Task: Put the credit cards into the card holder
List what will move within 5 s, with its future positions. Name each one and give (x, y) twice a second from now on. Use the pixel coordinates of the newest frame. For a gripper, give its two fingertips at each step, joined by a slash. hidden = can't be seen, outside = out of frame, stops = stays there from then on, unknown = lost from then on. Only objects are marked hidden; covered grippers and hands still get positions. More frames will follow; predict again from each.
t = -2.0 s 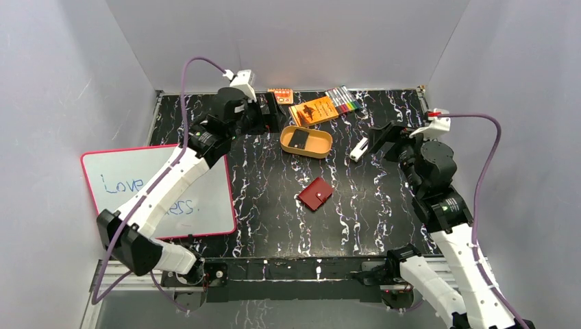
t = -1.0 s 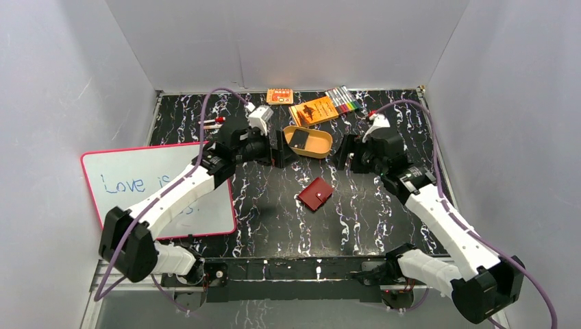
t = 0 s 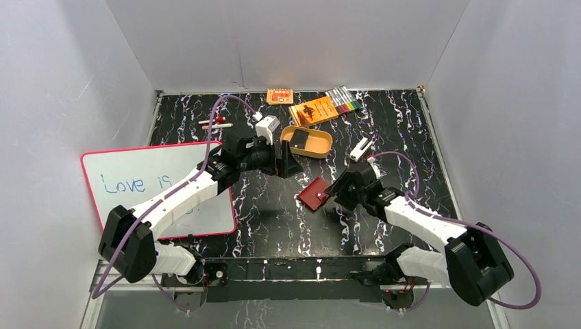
robot's left gripper: (284, 163)/(303, 169) (284, 163)/(303, 168) (284, 163)/(303, 168) (284, 164)/(303, 169) (284, 164)/(303, 169) (284, 165)/(303, 170) (284, 166)/(303, 170) (285, 167)/(304, 172) (285, 172)/(304, 177) (296, 186)/(311, 189) (292, 191)/(295, 190)
robot's right gripper: (326, 191)/(335, 199) (326, 189)/(334, 195) (327, 192)/(327, 192) (327, 186)/(332, 189) (322, 185)/(330, 192) (323, 187)/(329, 192) (323, 188)/(323, 188) (322, 177)/(322, 177) (316, 192)/(322, 191) (320, 188)/(333, 185) (322, 204)/(334, 201)

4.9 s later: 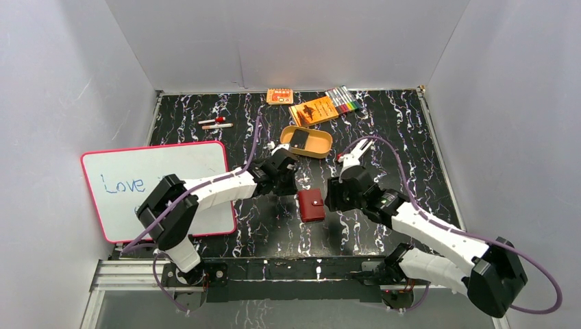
robot's left gripper: (292, 191)/(296, 190) (299, 194)/(300, 193) (300, 199)/(302, 198) (300, 199)/(302, 198) (300, 200)/(301, 199) (298, 201)/(299, 201) (303, 196)/(304, 195) (306, 200)/(308, 199) stops
robot's right gripper: (325, 202)/(337, 199) (314, 205)/(320, 203) (310, 202)/(319, 200) (311, 203)/(319, 202) (318, 204)/(318, 204) (319, 202)/(319, 202) (315, 200)/(321, 199) (315, 203)/(322, 202) (317, 204)/(323, 203) (320, 203)/(320, 203) (323, 201)/(323, 201)

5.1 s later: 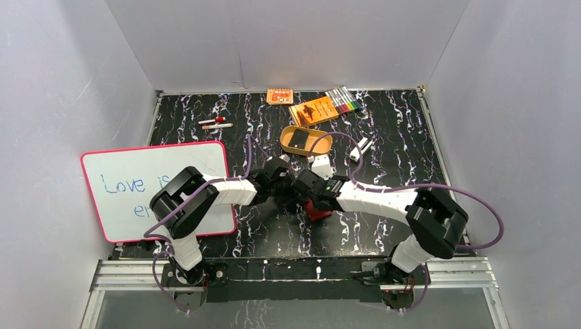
robot's left gripper: (306, 200)/(307, 199) (306, 200)/(308, 199) (306, 200)/(308, 199) (306, 200)/(308, 199) (307, 200)/(308, 199) (298, 199)/(316, 192) (285, 205)/(305, 197) (289, 203)/(308, 196) (311, 199)/(319, 196) (326, 204)/(329, 204) (326, 204)/(329, 203)
robot's right gripper: (324, 199)/(324, 199) (315, 200)/(320, 198) (319, 201)/(323, 199) (322, 199)/(322, 199) (329, 196)/(329, 196) (322, 189)/(322, 189) (317, 193)/(317, 193) (342, 198)/(342, 198) (351, 202)/(351, 202) (346, 204)/(358, 206) (313, 202)/(325, 201)

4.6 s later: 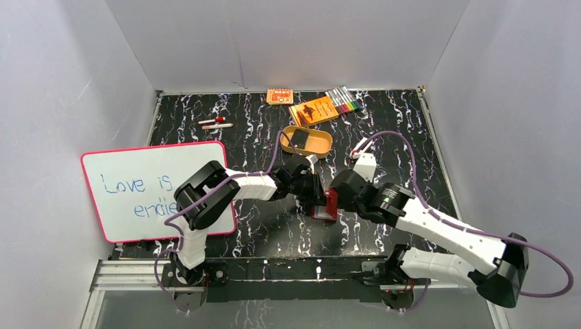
robot's left gripper: (326, 204)/(329, 203) (326, 204)/(329, 203) (326, 204)/(329, 203) (325, 204)/(328, 204) (311, 200)/(321, 198) (302, 203)/(315, 200) (305, 202)/(318, 199) (313, 204)/(318, 203) (311, 202)/(312, 202) (305, 202)/(307, 202) (304, 203)/(305, 203)
robot's right gripper: (339, 198)/(352, 200) (314, 204)/(333, 202) (323, 212)/(343, 209) (334, 207)/(341, 207) (338, 206)/(338, 206) (340, 208)/(340, 208) (341, 208)/(341, 208) (341, 209)/(341, 209) (337, 201)/(350, 204) (307, 201)/(324, 200) (305, 201)/(324, 200)

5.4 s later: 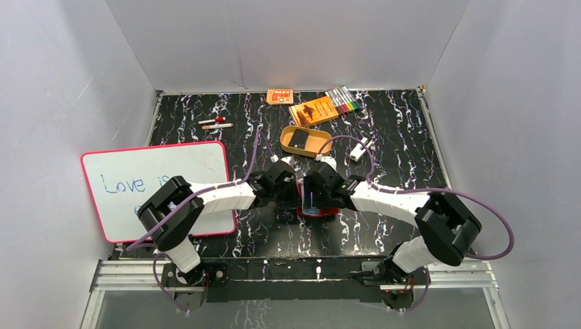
robot's left gripper: (301, 205)/(303, 204) (301, 204)/(302, 204) (294, 202)/(297, 202) (287, 188)/(293, 187) (309, 187)/(316, 186) (314, 192)/(317, 191) (305, 201)/(307, 201) stops
robot's right gripper: (306, 203)/(323, 203) (321, 205)/(328, 205) (325, 205)/(326, 205) (327, 205)/(327, 205) (327, 205)/(327, 205) (326, 204)/(326, 204) (326, 202)/(330, 202) (325, 201)/(334, 201) (322, 200)/(331, 202) (323, 204)/(332, 206) (316, 205)/(325, 207)

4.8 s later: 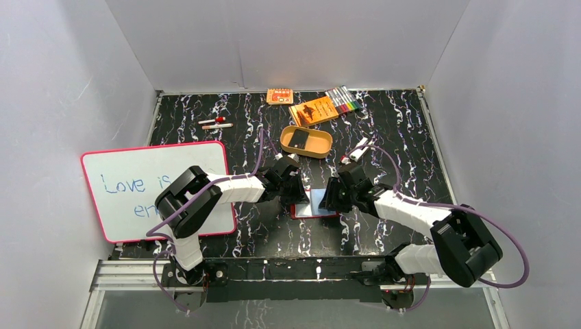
red card holder: (315, 203) (315, 203) (313, 203) (305, 202) stops
robot's left gripper: (306, 201)/(308, 200) (306, 201)/(308, 200) (304, 200)/(305, 200) (294, 199)/(297, 198) (292, 189)/(297, 188) (283, 181)/(288, 179) (294, 188)/(296, 187) (291, 198)/(293, 197) (289, 201)/(290, 201) stops
robot's right gripper: (319, 206)/(328, 208) (312, 205)/(319, 206) (307, 204)/(313, 206) (306, 206)/(312, 207) (296, 203)/(303, 203) (288, 207)/(296, 206) (287, 205)/(294, 205) (292, 202)/(302, 201) (311, 201)/(316, 201) (316, 204)/(322, 205) (321, 210)/(328, 211)

